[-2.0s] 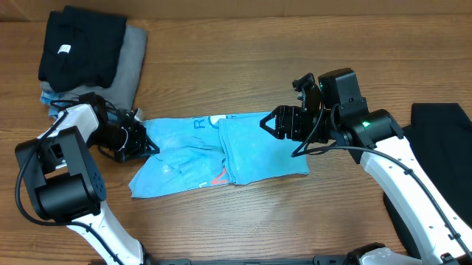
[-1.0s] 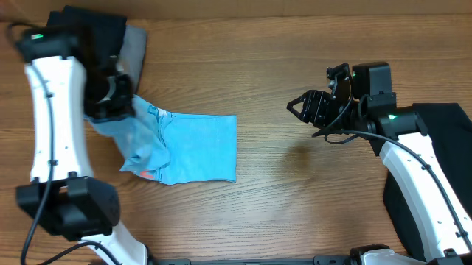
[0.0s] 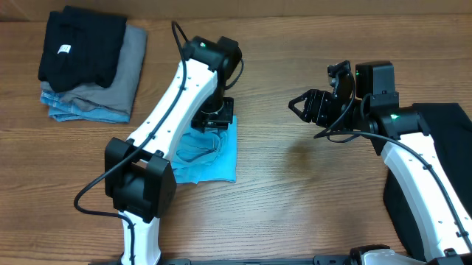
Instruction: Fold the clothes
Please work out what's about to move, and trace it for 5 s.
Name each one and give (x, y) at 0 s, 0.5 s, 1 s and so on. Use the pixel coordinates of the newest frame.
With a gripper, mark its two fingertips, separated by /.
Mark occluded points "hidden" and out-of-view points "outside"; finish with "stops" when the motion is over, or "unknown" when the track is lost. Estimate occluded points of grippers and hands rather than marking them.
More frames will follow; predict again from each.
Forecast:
robot's left gripper: (203, 131)/(217, 131) (169, 113)/(188, 112) (133, 101)/(154, 96) (112, 102)/(143, 97) (111, 102)/(144, 96) (112, 106)/(146, 101) (110, 107)/(144, 102) (110, 107)/(144, 102) (110, 106)/(144, 102) (110, 106)/(144, 103) (104, 106)/(141, 103)
robot's right gripper: (290, 106)/(305, 110) (237, 131)/(253, 127) (214, 135)/(231, 123) (211, 132)/(228, 121) (220, 131)/(225, 128) (240, 118)/(253, 115) (204, 134)/(218, 139) (198, 133)/(208, 142) (209, 122)/(209, 122) (233, 106)/(239, 112) (207, 139)/(215, 141)

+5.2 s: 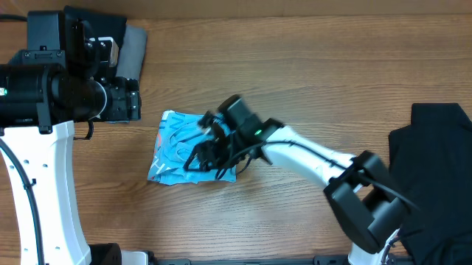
robot's right gripper: (185, 171)/(200, 167) (183, 161)/(195, 156) (178, 156)/(190, 147) (188, 166)/(190, 164) (217, 161)/(219, 160) (195, 155)/(203, 149) (178, 175)/(182, 171) (203, 147)/(203, 147) (228, 163)/(228, 163) (249, 168)/(251, 167) (223, 165)/(234, 158)

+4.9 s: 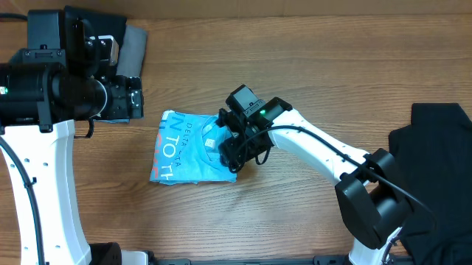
light blue printed T-shirt: (195, 148) (196, 149) (196, 149) (196, 149) (196, 149) (200, 150) (203, 151) (204, 151) (204, 151) (206, 152) (209, 154)
robot's left gripper: (101, 105)/(143, 101) (100, 104)/(143, 101) (100, 103)/(143, 100) (100, 103)/(143, 100) (100, 103)/(143, 100) (100, 103)/(143, 100) (99, 102)/(143, 99) (99, 103)/(144, 99) (100, 104)/(144, 100) (98, 105)/(144, 101) (116, 119)/(157, 115)
robot's right gripper: (222, 164)/(238, 155) (235, 175)/(235, 175) (241, 169)/(249, 165) (214, 158)/(224, 154) (228, 158)/(228, 158) (248, 161)/(256, 161) (227, 128)/(243, 128) (234, 124)/(248, 123) (249, 122)/(249, 122) (244, 127)/(253, 128) (222, 167)/(227, 166)

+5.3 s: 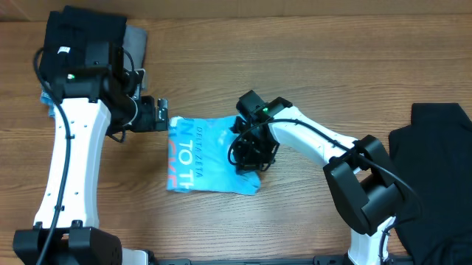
light blue printed T-shirt: (211, 155) (220, 158) (220, 158) (230, 154) (241, 150) (251, 144) (260, 139) (299, 146) (308, 152) (308, 152) (295, 153)
robot's left gripper: (130, 128)/(168, 123) (158, 132)/(186, 131) (166, 122)/(189, 124) (164, 120)/(191, 123) (172, 124)/(194, 127) (191, 136)/(201, 138) (183, 139)/(207, 143) (185, 131)/(212, 135) (200, 127)/(220, 131) (265, 134)/(267, 134) (268, 153)/(268, 153)
robot's right gripper: (239, 173)/(239, 173) (252, 165)/(261, 165) (236, 176)/(237, 177) (256, 169)/(258, 171) (276, 143)/(277, 144) (243, 161)/(244, 162) (266, 158)/(266, 158) (309, 171)/(309, 171) (314, 131)/(322, 135) (318, 119)/(324, 124) (321, 120)/(326, 124)

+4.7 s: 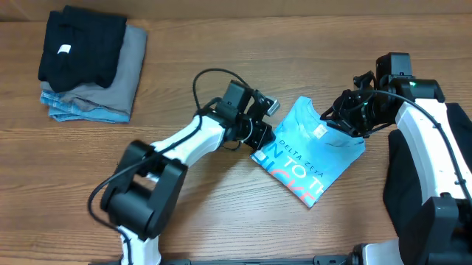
light blue printed T-shirt: (308, 152) (287, 154) (272, 154) (274, 154) (274, 154) (276, 154) (282, 155) (282, 155) (284, 155) (285, 156) (287, 158)
robot's left gripper: (273, 137)/(274, 138) (248, 158)/(248, 158) (216, 135)/(230, 134) (213, 130)/(234, 132) (213, 130)/(235, 131) (213, 129)/(235, 131) (214, 130)/(238, 132) (231, 144)/(252, 144) (253, 153)/(268, 150) (265, 156)/(268, 155) (270, 158)/(280, 155)
robot's right gripper: (321, 119)/(327, 123) (321, 121)/(326, 125) (298, 145)/(302, 147) (308, 183)/(309, 183) (297, 176)/(313, 186) (303, 183)/(303, 183) (314, 146)/(329, 152) (297, 165)/(301, 167) (296, 175)/(300, 177) stops

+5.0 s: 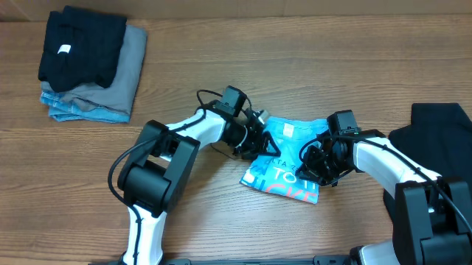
light blue printed T-shirt: (287, 158) (276, 159) (230, 97) (128, 37) (88, 26) (80, 29) (83, 27) (84, 30) (83, 39) stops
robot's left gripper: (270, 158)/(280, 155) (266, 161)/(266, 161) (219, 81)/(220, 80) (102, 13)/(102, 12) (65, 14)/(66, 13) (58, 19)/(58, 18) (58, 11)/(59, 10) (66, 33)/(81, 12) (46, 40)/(74, 17) (89, 59)/(112, 53) (97, 76)/(116, 72)
robot's right gripper: (296, 175)/(299, 177) (301, 182)/(302, 183) (305, 144)/(307, 145) (305, 146)/(307, 147) (306, 149)/(308, 150) (306, 151)/(308, 152) (306, 151)/(308, 152) (306, 151)/(308, 152) (306, 149)/(308, 149) stops

